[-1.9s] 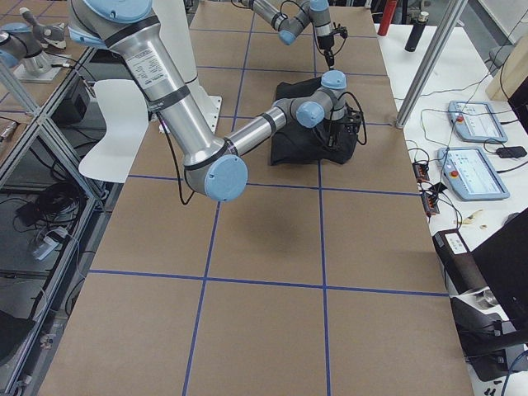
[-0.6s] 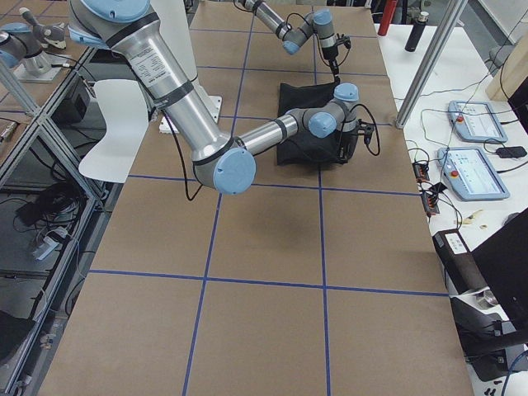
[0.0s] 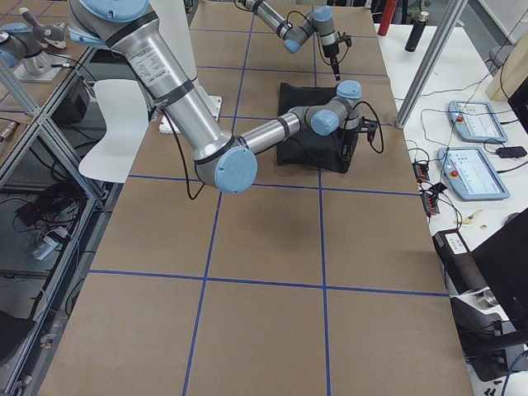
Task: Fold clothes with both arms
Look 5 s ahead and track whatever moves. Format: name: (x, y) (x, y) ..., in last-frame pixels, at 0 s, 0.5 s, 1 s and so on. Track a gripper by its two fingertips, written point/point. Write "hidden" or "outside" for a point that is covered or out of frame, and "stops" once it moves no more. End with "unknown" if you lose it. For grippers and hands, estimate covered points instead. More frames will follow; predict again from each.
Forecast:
black garment: (318, 127) (318, 127) (318, 127) (318, 127) (318, 127) (318, 127) (318, 127) (318, 127) (317, 125) (326, 115) (336, 105)
robot's left gripper: (337, 77)/(338, 81) (326, 68)/(325, 73) (308, 72)/(306, 76) (285, 83)/(283, 86) (280, 88)/(279, 90) (283, 86)/(282, 89) (283, 85)/(283, 88) (283, 87)/(282, 88) (289, 81)/(289, 81) (315, 68)/(315, 68) (353, 67)/(353, 67)
robot's right gripper: (347, 157)/(346, 162) (349, 149)/(346, 165) (341, 147)/(339, 164) (336, 147)/(335, 164) (336, 147)/(335, 164) (336, 145)/(335, 163) stops

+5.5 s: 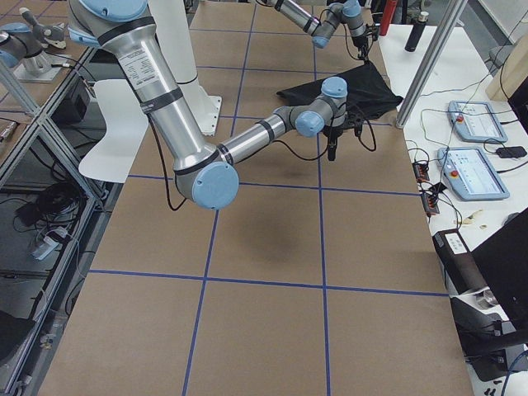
black garment: (346, 94) (346, 95) (346, 95) (346, 95) (346, 95) (346, 95) (346, 95) (346, 95) (344, 95) (321, 97) (298, 99)
robot's left gripper: (366, 63)/(366, 64) (367, 50)/(363, 59) (350, 52)/(347, 58) (313, 67)/(313, 70) (295, 79)/(298, 81) (288, 86)/(292, 88) (281, 92)/(286, 94) (282, 96)/(284, 97) (281, 98)/(281, 98) (256, 101)/(257, 101) (240, 88)/(240, 88)

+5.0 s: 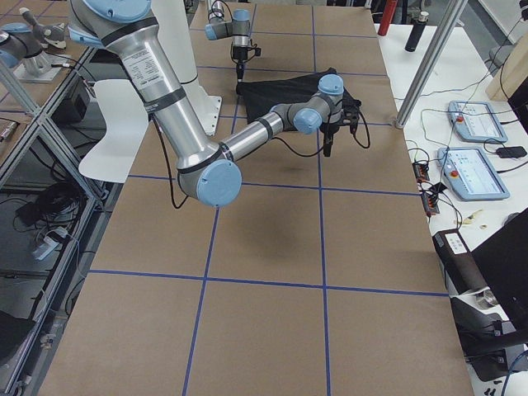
robot's left gripper: (240, 89)/(240, 89) (239, 80)/(238, 80) (244, 72)/(241, 73) (256, 65)/(252, 65) (266, 66)/(263, 67) (277, 63)/(273, 65) stops
robot's right gripper: (329, 139)/(327, 156) (329, 138)/(327, 155) (328, 134)/(327, 151) (318, 118)/(318, 134) (292, 106)/(294, 117) (270, 101)/(273, 109) (261, 107)/(268, 112) (257, 109)/(264, 114) (257, 112)/(261, 114) (259, 112)/(259, 112) (257, 117)/(257, 117)

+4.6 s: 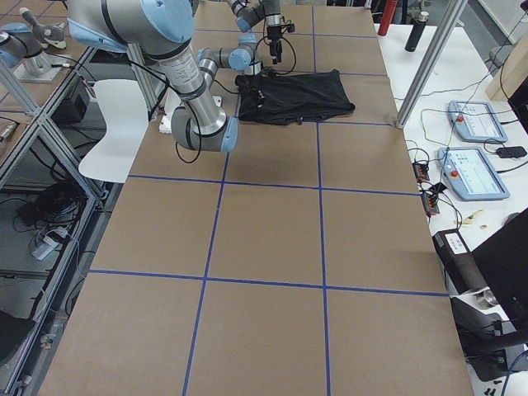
robot's right gripper: (259, 112)/(259, 112) (256, 118)/(256, 118) (247, 122)/(247, 122) (252, 116)/(254, 122) (268, 110)/(270, 119) (277, 112)/(281, 120) (279, 115)/(283, 123) (284, 118)/(290, 125) (285, 125)/(291, 133) (282, 119)/(287, 128) (285, 109)/(284, 121)

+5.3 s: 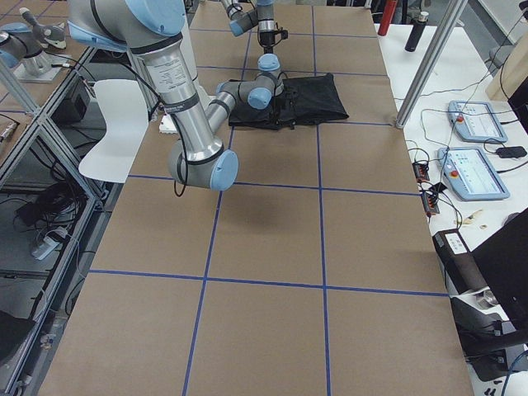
robot's left gripper: (268, 71)/(270, 71) (252, 78)/(258, 78) (237, 82)/(245, 83) (229, 85)/(237, 86) (233, 87)/(238, 87) stops
robot's right gripper: (283, 110)/(278, 125) (277, 108)/(267, 123) (275, 106)/(265, 121) (275, 106)/(265, 121) (274, 105)/(264, 121) (270, 106)/(261, 121) (260, 112)/(252, 127) (260, 118)/(252, 131) (260, 119)/(254, 128) (258, 122)/(255, 127) (257, 122)/(256, 124)

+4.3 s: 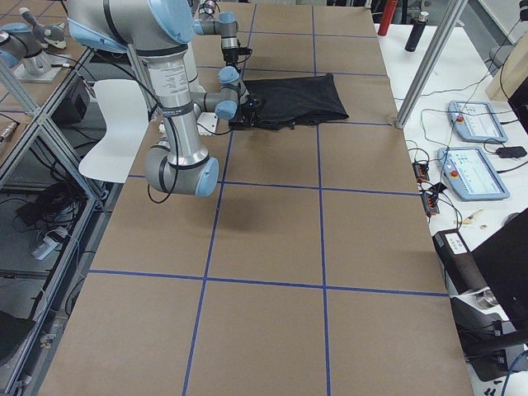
black garment: (287, 101) (287, 101) (286, 102) (277, 105) (279, 107) (282, 109) (285, 110) (288, 111) (291, 111) (294, 111) (297, 111)
robot's left gripper: (234, 88)/(234, 88) (234, 88)/(234, 88) (234, 88)/(234, 88) (229, 81)/(230, 81) (229, 69)/(229, 69) (250, 76)/(250, 76) (267, 72)/(267, 72) (276, 68)/(276, 68) (286, 74)/(286, 74) (293, 76)/(293, 76) (300, 80)/(300, 80)
robot's right gripper: (258, 121)/(255, 126) (258, 122)/(255, 126) (257, 121)/(256, 121) (241, 114)/(240, 115) (234, 105)/(233, 106) (252, 108)/(252, 109) (269, 112)/(269, 112) (279, 113)/(279, 113) (291, 113)/(290, 114) (299, 117)/(298, 117) (306, 121)/(306, 121)

